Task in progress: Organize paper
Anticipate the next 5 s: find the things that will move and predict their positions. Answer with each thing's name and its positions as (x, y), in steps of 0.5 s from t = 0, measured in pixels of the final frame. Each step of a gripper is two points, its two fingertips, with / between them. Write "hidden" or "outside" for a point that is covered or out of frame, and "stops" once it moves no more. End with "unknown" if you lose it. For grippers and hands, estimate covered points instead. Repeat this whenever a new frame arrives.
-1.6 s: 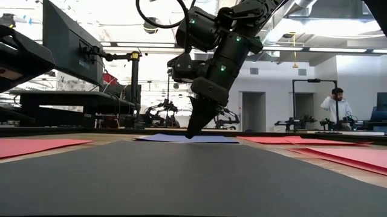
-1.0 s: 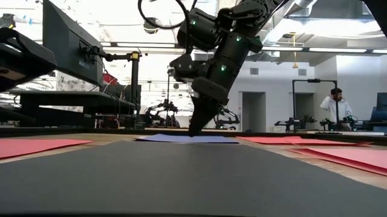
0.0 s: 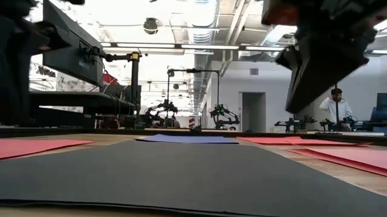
red paper sheet: (29, 146) (29, 146) (29, 146) (29, 146) (30, 143) (34, 132) (28, 146) stops
robot's left gripper: (18, 122)/(18, 122) (1, 156)/(1, 156) outside outside outside outside (9, 128)/(9, 128) (89, 74)/(89, 74) (111, 123)/(111, 123) (103, 135)/(103, 135) (104, 151)/(104, 151)
robot's right gripper: (291, 108)/(291, 108) (327, 123)/(327, 123) (350, 193)/(350, 193) (327, 187)/(327, 187) (344, 196)/(344, 196) (355, 177)/(355, 177) (351, 143)/(351, 143) (279, 77)/(279, 77) (268, 119)/(268, 119) (267, 145)/(267, 145) (265, 153)/(265, 153)

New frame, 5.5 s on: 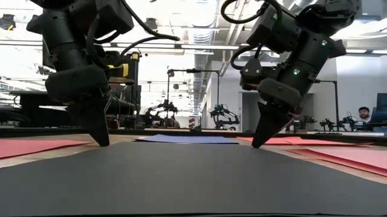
robot's left gripper: (108, 150)/(108, 150) (114, 149)/(114, 149) (106, 151)/(106, 151) (106, 148)/(106, 148) (103, 87)/(103, 87) outside outside outside outside outside outside
robot's right gripper: (256, 150)/(256, 150) (252, 149)/(252, 149) (256, 150)/(256, 150) (258, 140)/(258, 140) (232, 100)/(232, 100) outside (144, 37)/(143, 38) (165, 49)/(157, 52) (167, 54)/(158, 56) stops

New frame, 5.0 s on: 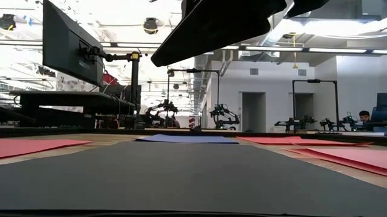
red paper sheet: (28, 146) (28, 146) (26, 138) (24, 130) (23, 123) (23, 123) (23, 125) (23, 122) (31, 105) (55, 75) (141, 47)
robot's right gripper: (166, 55)/(159, 58) (167, 57)/(160, 60) (167, 60)/(161, 62) (165, 60)/(160, 64) (89, 22)/(98, 28) (6, 83)/(29, 73) outside/(19, 105) (11, 108)/(11, 107) (4, 57)/(4, 57) (62, 23)/(62, 23) outside

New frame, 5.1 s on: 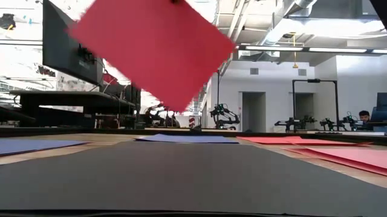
red paper sheet: (154, 43) (230, 34) (256, 36) (259, 42) (258, 48) (258, 54) (269, 55) (277, 46) (271, 32) (266, 31) (268, 34)
robot's left gripper: outside outside outside (196, 40)/(197, 38) (202, 45)/(206, 44) (199, 56)/(202, 54) (200, 58)/(203, 55) (212, 65)/(214, 59) (227, 57)/(227, 47) (234, 64)/(234, 54) (232, 46)/(231, 36)
robot's right gripper: outside outside (251, 5)/(251, 5) (247, 8)/(247, 8) (247, 20)/(247, 20) (249, 24)/(249, 24) (255, 9)/(255, 9) (260, 10)/(260, 10) outside outside outside

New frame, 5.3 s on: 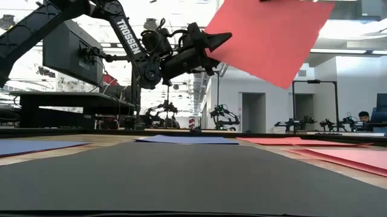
red paper sheet: (268, 36) (271, 63) (275, 90) (282, 90) (291, 84) (294, 91) (297, 100) (300, 105) (302, 110) (316, 116) (325, 123)
robot's left gripper: (232, 44)/(230, 34) (232, 43)/(232, 43) (244, 65)/(244, 65) (250, 65)/(250, 65) (255, 45)/(255, 45) (248, 59)/(248, 59) (247, 69)/(247, 69) (246, 75)/(246, 75) (242, 85)/(242, 85) (233, 101)/(235, 97) (232, 105)/(235, 100)
robot's right gripper: outside (267, 15)/(267, 15) (288, 57)/(288, 57) (297, 74)/(297, 74) (315, 67)/(315, 67) (321, 78)/(321, 78) (322, 79)/(322, 79) (323, 90)/(323, 90) (321, 93)/(321, 93) (319, 92)/(319, 92) (313, 102)/(314, 102)

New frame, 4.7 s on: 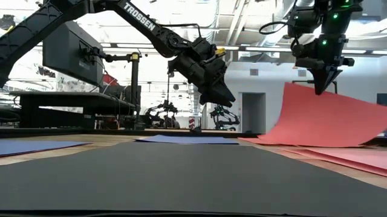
red paper sheet: (325, 118) (323, 126) (310, 135) (305, 142) (305, 142) (305, 142) (304, 142) (300, 142) stops
robot's left gripper: (231, 105)/(233, 100) (232, 106)/(234, 102) (229, 112)/(232, 109) (223, 98)/(224, 96) (195, 69)/(195, 69) (187, 65)/(187, 65) (188, 69)/(188, 69) stops
robot's right gripper: (318, 93)/(318, 93) (310, 108)/(312, 107) (306, 110)/(312, 108) (302, 97)/(303, 95) (310, 106)/(309, 106) (312, 139)/(312, 139) (306, 149)/(306, 149) (280, 144)/(280, 144) (284, 146)/(284, 146) (281, 145)/(281, 145) (277, 144)/(277, 144)

